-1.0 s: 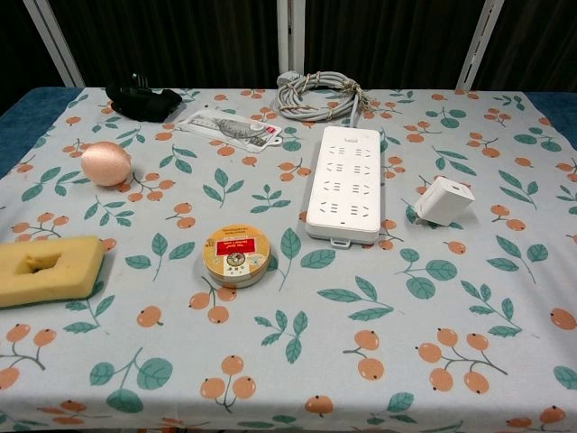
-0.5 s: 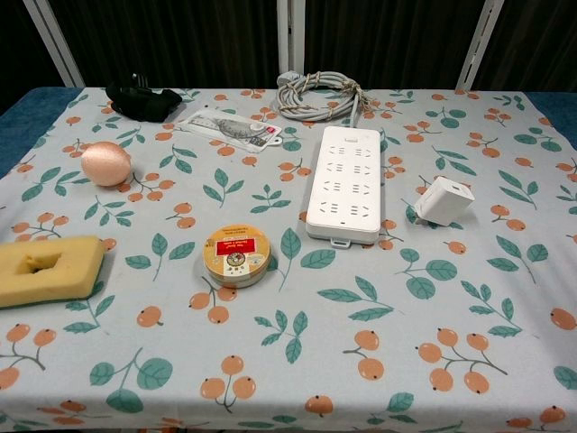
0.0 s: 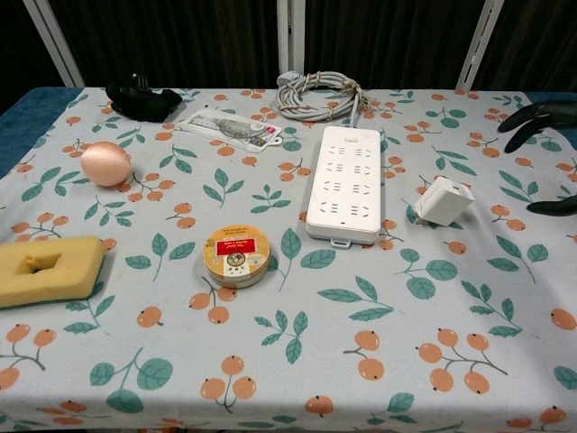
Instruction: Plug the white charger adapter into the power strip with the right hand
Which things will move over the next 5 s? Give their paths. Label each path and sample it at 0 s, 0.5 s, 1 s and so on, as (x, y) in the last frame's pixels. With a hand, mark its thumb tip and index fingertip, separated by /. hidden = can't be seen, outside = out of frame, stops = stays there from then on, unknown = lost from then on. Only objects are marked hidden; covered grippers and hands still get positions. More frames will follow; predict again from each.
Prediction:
white charger adapter: (444, 201) (444, 201) (444, 201) (437, 152) (410, 132) (384, 153) (373, 161) (370, 166) (367, 170) (368, 172) (371, 177)
right robot hand: (528, 208)/(499, 129) (471, 208)/(450, 167) (453, 209)/(438, 180) (443, 157)/(432, 129) (411, 134)/(404, 107) (383, 153)/(375, 128) (371, 162)/(364, 137) (367, 167)/(360, 142) (363, 173)/(357, 148) (365, 176)/(358, 149) (369, 180)/(362, 152)

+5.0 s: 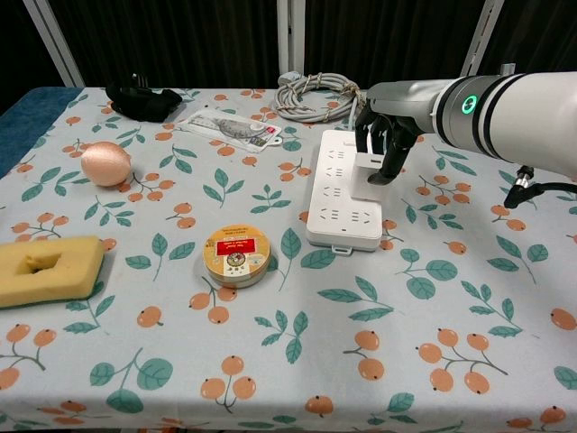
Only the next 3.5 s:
right robot hand: (369, 180)/(362, 152) (384, 155)/(371, 123) (369, 98)/(369, 84) (338, 86)/(345, 76) (320, 120)/(327, 112) (306, 127)/(314, 120) (302, 135)/(311, 127) (348, 71)/(354, 60)

